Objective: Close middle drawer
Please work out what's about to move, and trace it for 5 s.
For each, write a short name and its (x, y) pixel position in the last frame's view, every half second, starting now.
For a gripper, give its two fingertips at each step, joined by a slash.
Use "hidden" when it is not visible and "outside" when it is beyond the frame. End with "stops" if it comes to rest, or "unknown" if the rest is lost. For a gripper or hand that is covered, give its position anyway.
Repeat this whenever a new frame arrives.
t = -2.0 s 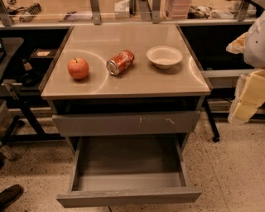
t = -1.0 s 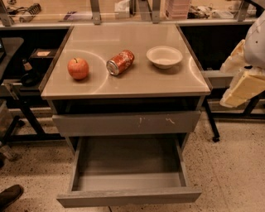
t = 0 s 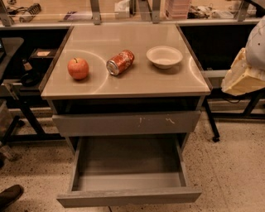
robot gripper: (224, 90)/(222, 85) (229, 115)/(227, 110) (227, 139)/(225, 133) (221, 162)/(220, 156) (210, 180)/(209, 174) (197, 194)/(195, 189) (184, 205)/(183, 201) (183, 208)/(181, 204) (175, 210)/(174, 208) (164, 210)/(164, 210) (156, 210)/(155, 210)

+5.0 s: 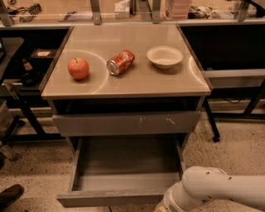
gray wooden drawer: (129, 170) (129, 170) (129, 169) (129, 168) (129, 164) (129, 159) (129, 159) (129, 158) (129, 158) (128, 154) (128, 150)
robot gripper: (156, 210)/(155, 210) (154, 210)/(154, 207) (154, 206)/(154, 203) (153, 201)/(154, 198) (153, 194)/(154, 191) (151, 187)/(152, 185) (155, 190)/(156, 188) (155, 188)/(156, 185) (152, 183)/(152, 181) (146, 179)/(147, 177) (141, 174)/(142, 171)

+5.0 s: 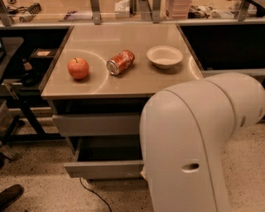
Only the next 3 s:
gray wooden drawer: (128, 150) (128, 146) (128, 143) (128, 141) stops
robot gripper: (141, 174)/(142, 171) (138, 168)/(138, 165) (134, 163)/(135, 160) (131, 160)/(132, 158) (128, 157)/(129, 155) stops

